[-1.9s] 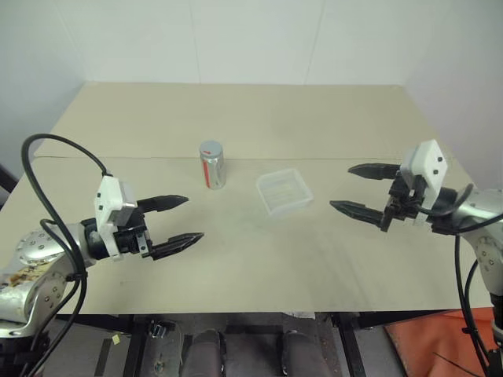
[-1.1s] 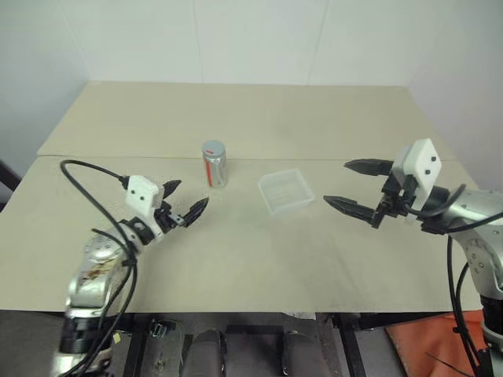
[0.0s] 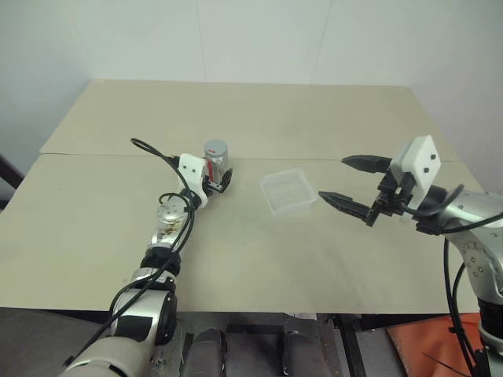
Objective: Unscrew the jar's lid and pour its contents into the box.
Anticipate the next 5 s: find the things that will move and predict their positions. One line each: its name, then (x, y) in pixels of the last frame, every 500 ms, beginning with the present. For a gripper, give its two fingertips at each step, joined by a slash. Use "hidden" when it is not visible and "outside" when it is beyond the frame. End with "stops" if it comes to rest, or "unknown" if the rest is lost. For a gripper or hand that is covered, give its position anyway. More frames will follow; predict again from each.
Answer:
silver jar with red stripe: (215, 167) (214, 170) (228, 176) (244, 182) (245, 183) (257, 205) (252, 216) (239, 194) (244, 184) (247, 183) (246, 188)
gray lid with red arrow: (214, 148) (213, 152) (226, 154) (242, 155) (244, 156) (257, 179) (254, 191) (239, 169) (243, 157) (246, 156) (245, 162)
left gripper: (205, 159)/(232, 168) (204, 159)/(225, 167) (226, 163)/(240, 176) (248, 167)/(257, 185) (249, 167)/(258, 187) (260, 184)/(266, 214) (257, 195)/(260, 228) (243, 177)/(250, 202) (246, 168)/(255, 187) (248, 167)/(257, 186) (247, 172)/(256, 193)
right gripper: (341, 161)/(317, 192) (338, 160)/(316, 193) (292, 145)/(272, 181) (244, 132)/(227, 168) (237, 140)/(223, 165) (239, 162)/(244, 195) (230, 174)/(246, 219) (252, 131)/(243, 170) (248, 123)/(223, 155) (242, 130)/(218, 162) (236, 142)/(218, 170)

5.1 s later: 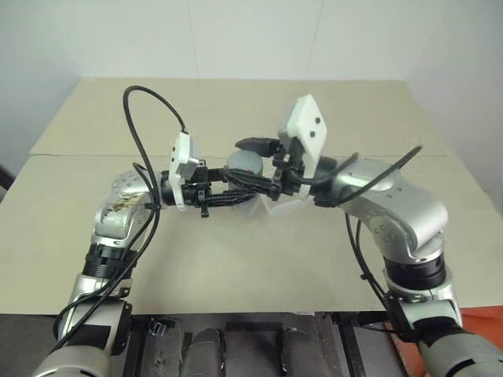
silver jar with red stripe: (246, 189) (246, 205) (234, 184) (236, 183) (239, 181) (235, 181) (232, 182) (232, 183) stops
gray lid with red arrow: (244, 163) (245, 180) (232, 158) (235, 157) (238, 156) (234, 156) (231, 157) (232, 158) (237, 159) stops
left gripper: (247, 174)/(255, 195) (250, 188)/(256, 214) (237, 168)/(245, 189) (239, 167)/(247, 187) (240, 166)/(249, 185) (237, 166)/(246, 186) (235, 167)/(243, 187) (236, 169)/(244, 188) stops
right gripper: (235, 145)/(219, 171) (232, 162)/(228, 203) (250, 138)/(232, 173) (244, 128)/(220, 162) (241, 134)/(214, 164) (253, 138)/(228, 169) (273, 138)/(248, 168) (270, 148)/(250, 182) (242, 134)/(219, 170) (247, 139)/(225, 174) (251, 143)/(230, 177)

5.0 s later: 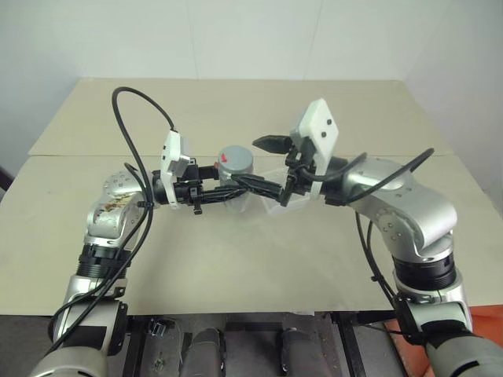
silver jar with red stripe: (236, 185) (235, 186) (236, 187) (235, 188) (236, 195) (242, 210) (243, 222) (232, 210) (216, 154) (225, 145) (260, 141)
gray lid with red arrow: (236, 159) (235, 160) (236, 162) (235, 162) (235, 169) (242, 186) (259, 182) (291, 153) (345, 178) (344, 207) (348, 209)
left gripper: (239, 170)/(248, 189) (239, 171)/(247, 191) (239, 173)/(247, 192) (239, 173)/(247, 193) (240, 179)/(248, 200) (245, 194)/(252, 218) (248, 206)/(253, 232) (236, 199)/(241, 219) (216, 144)/(229, 160) (224, 136)/(240, 148) (263, 135)/(274, 143)
right gripper: (251, 143)/(230, 177) (246, 143)/(226, 176) (236, 142)/(217, 173) (232, 145)/(216, 173) (229, 155)/(218, 180) (232, 171)/(227, 200) (247, 165)/(244, 198) (282, 136)/(273, 167) (345, 167)/(326, 176) (344, 194)/(324, 200) (334, 181)/(317, 198)

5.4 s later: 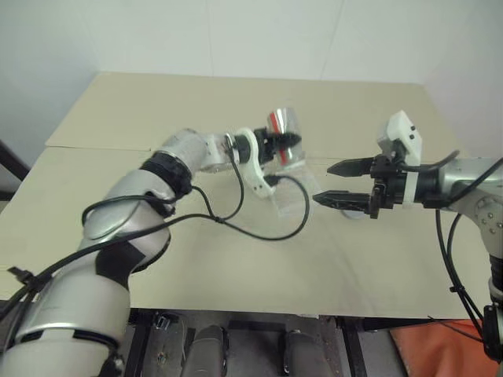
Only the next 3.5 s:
silver jar with red stripe: (287, 137) (285, 134) (243, 129) (214, 140) (227, 163) (227, 167) stops
gray lid with red arrow: (351, 210) (351, 210) (349, 209) (347, 208) (347, 208) (347, 208) (342, 209) (341, 209)
left gripper: (294, 134)/(302, 138) (292, 130)/(300, 133) (239, 125)/(254, 129) (203, 138)/(223, 143) (217, 158)/(239, 163) (216, 166)/(242, 176) (192, 181)/(215, 205) (170, 166)/(188, 202)
right gripper: (326, 170)/(312, 197) (324, 169)/(310, 196) (322, 166)/(307, 195) (320, 164)/(305, 193) (319, 164)/(303, 194) (316, 164)/(300, 195) (320, 173)/(304, 203) (329, 175)/(315, 205)

